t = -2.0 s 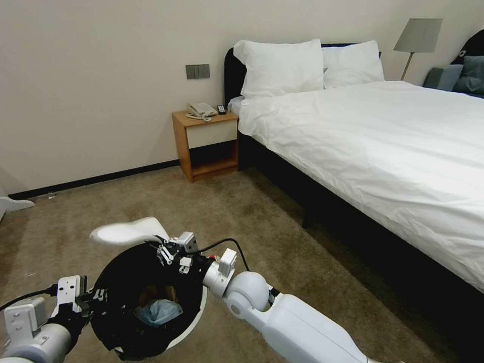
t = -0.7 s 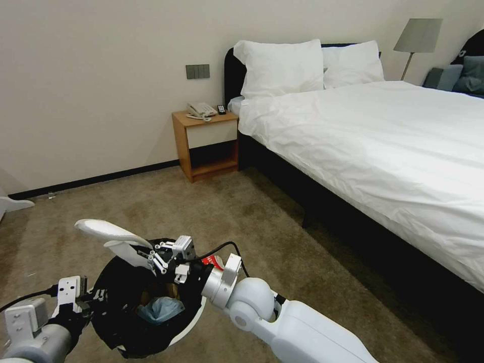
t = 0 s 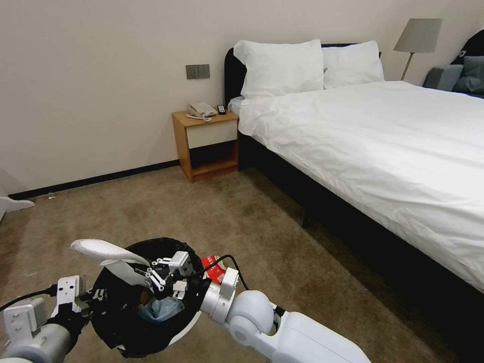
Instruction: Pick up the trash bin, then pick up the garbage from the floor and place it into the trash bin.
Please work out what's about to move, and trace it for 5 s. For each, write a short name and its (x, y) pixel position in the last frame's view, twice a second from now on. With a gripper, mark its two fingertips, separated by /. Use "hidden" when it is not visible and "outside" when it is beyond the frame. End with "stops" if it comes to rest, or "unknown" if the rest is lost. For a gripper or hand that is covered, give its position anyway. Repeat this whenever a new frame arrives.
white slipper: (113, 259) (135, 262) (145, 287) (157, 295) (160, 298) (158, 301) stops
crushed red paper cup: (214, 271) (214, 271) (214, 271) (214, 271) (214, 271) (214, 271) (214, 271) (246, 273) (278, 275) (306, 281) (333, 290)
crumpled white tissue: hidden hidden hidden hidden hidden (186, 259) (186, 259) (218, 257) (251, 255) (279, 258) (305, 264)
robot's left gripper: (107, 283)/(108, 283) (109, 284)/(110, 284) (109, 287)/(110, 287) (108, 286)/(109, 285) (106, 287)/(107, 287) (104, 292)/(105, 292) stops
robot's right gripper: (129, 262)/(129, 263) (143, 261)/(138, 266) (156, 256)/(135, 277) (173, 258)/(146, 287) (208, 254)/(184, 282) (270, 224)/(244, 238) (298, 245)/(269, 251) (305, 250)/(275, 255) (307, 250)/(276, 255) (318, 259)/(287, 262) (355, 272)/(319, 274)

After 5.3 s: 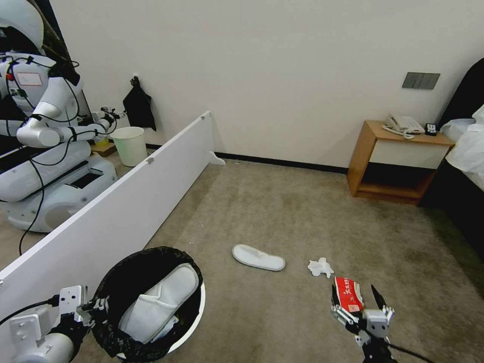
crushed red paper cup: (349, 295) (348, 295) (346, 294) (342, 292) (342, 292) (342, 292) (342, 292) (343, 296) (346, 305) (350, 314) (351, 316)
crumpled white tissue: (321, 268) (320, 267) (318, 267) (314, 265) (314, 265) (314, 265) (314, 265) (314, 269) (316, 276) (319, 284) (319, 285)
robot's right gripper: (373, 290)/(333, 289) (379, 304)/(338, 302) (379, 306)/(338, 305) (375, 308)/(335, 307) (376, 309)/(336, 307) (376, 308)/(336, 307) (376, 307)/(336, 307) (375, 307)/(335, 307) (374, 307)/(335, 307) (376, 308)/(337, 307) (384, 309)/(344, 307)

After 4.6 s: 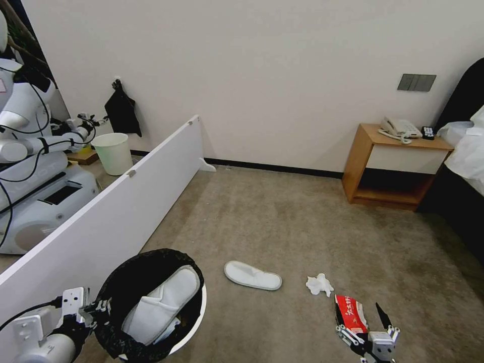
robot's left gripper: (110, 295)/(111, 295) (110, 294)/(111, 294) (106, 295)/(107, 295) (104, 297)/(105, 297) (102, 300)/(103, 300) stops
robot's right gripper: (377, 308)/(338, 308) (387, 311)/(347, 308) (394, 321)/(357, 319) (373, 316)/(341, 315) (373, 322)/(343, 321) (369, 314)/(340, 312) (367, 313)/(339, 311) (369, 317)/(341, 314) (370, 317)/(342, 313) (366, 319)/(347, 316) (360, 319)/(357, 319)

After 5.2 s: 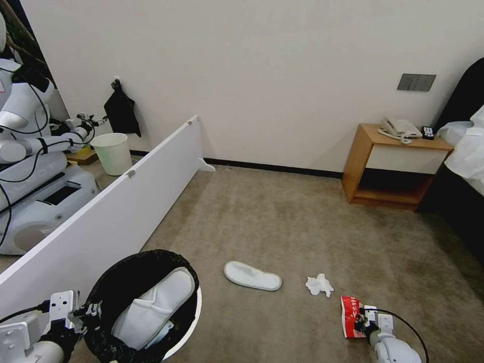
white trash bin with black liner: (143, 307) (145, 307) (148, 306) (152, 303) stops
white slipper: (153, 308) (155, 308) (158, 306) (162, 302) stops
crushed red paper cup: (355, 317) (355, 285) (333, 239) (278, 171) (213, 170) (144, 199) (136, 227) (143, 255) (149, 269) (154, 279) (160, 290)
robot's left gripper: (100, 298)/(101, 297) (101, 298)/(103, 297) (105, 294)/(106, 294) (111, 288)/(112, 288) (113, 288)/(114, 287) stops
robot's right gripper: (359, 319)/(359, 319) (363, 307)/(363, 307) (354, 243)/(354, 243) (287, 170)/(287, 170) (181, 158)/(181, 158) (140, 194)/(140, 194) (149, 230)/(149, 231) (155, 252)/(155, 252) (154, 268)/(154, 268) (161, 268)/(153, 277) (170, 261)/(149, 289)

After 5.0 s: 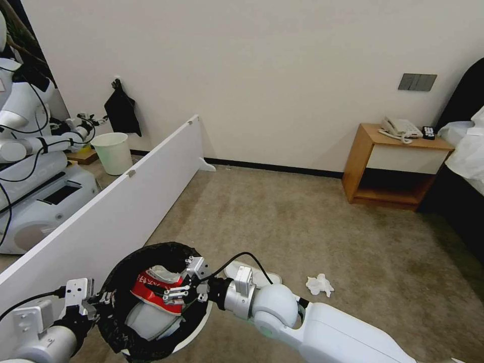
white trash bin with black liner: (154, 302) (154, 302) (150, 304) (146, 305) stops
white slipper: (164, 302) (164, 302) (160, 304) (155, 306) stops
crushed red paper cup: (160, 290) (158, 290) (154, 292) (149, 295) stops
crumpled white tissue: (319, 285) (319, 285) (319, 285) (319, 285) (319, 285) (319, 286) (321, 290) (326, 302) (330, 313) (334, 324) (337, 334)
robot's left gripper: (115, 286)/(116, 286) (115, 287)/(116, 287) (112, 287)/(114, 286) (101, 293)/(102, 293) (100, 296)/(101, 295) (102, 295)/(104, 294) stops
robot's right gripper: (170, 261)/(149, 289) (177, 246)/(152, 278) (214, 208)/(188, 229) (346, 242)/(315, 242) (401, 305)/(359, 302) (405, 308)/(362, 303) stops

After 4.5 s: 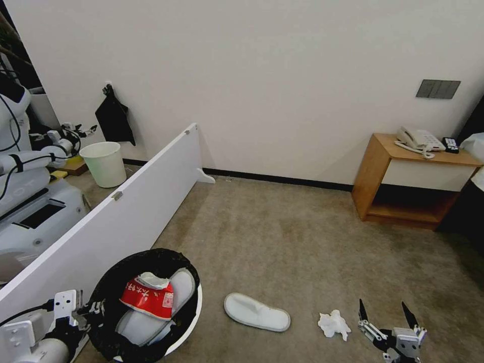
crumpled white tissue: (334, 324) (337, 334) (340, 343) (340, 343) (340, 343) (340, 343) (340, 343) (340, 343) (338, 342) (342, 337) (336, 302)
robot's right gripper: (404, 308)/(361, 303) (404, 307)/(362, 303) (403, 306)/(361, 303) (382, 316)/(346, 316) (366, 331)/(334, 332) (358, 339)/(328, 339) (356, 338)/(327, 338) (352, 335)/(329, 334) (345, 341)/(338, 341) (344, 345)/(344, 345) (348, 301)/(348, 301)

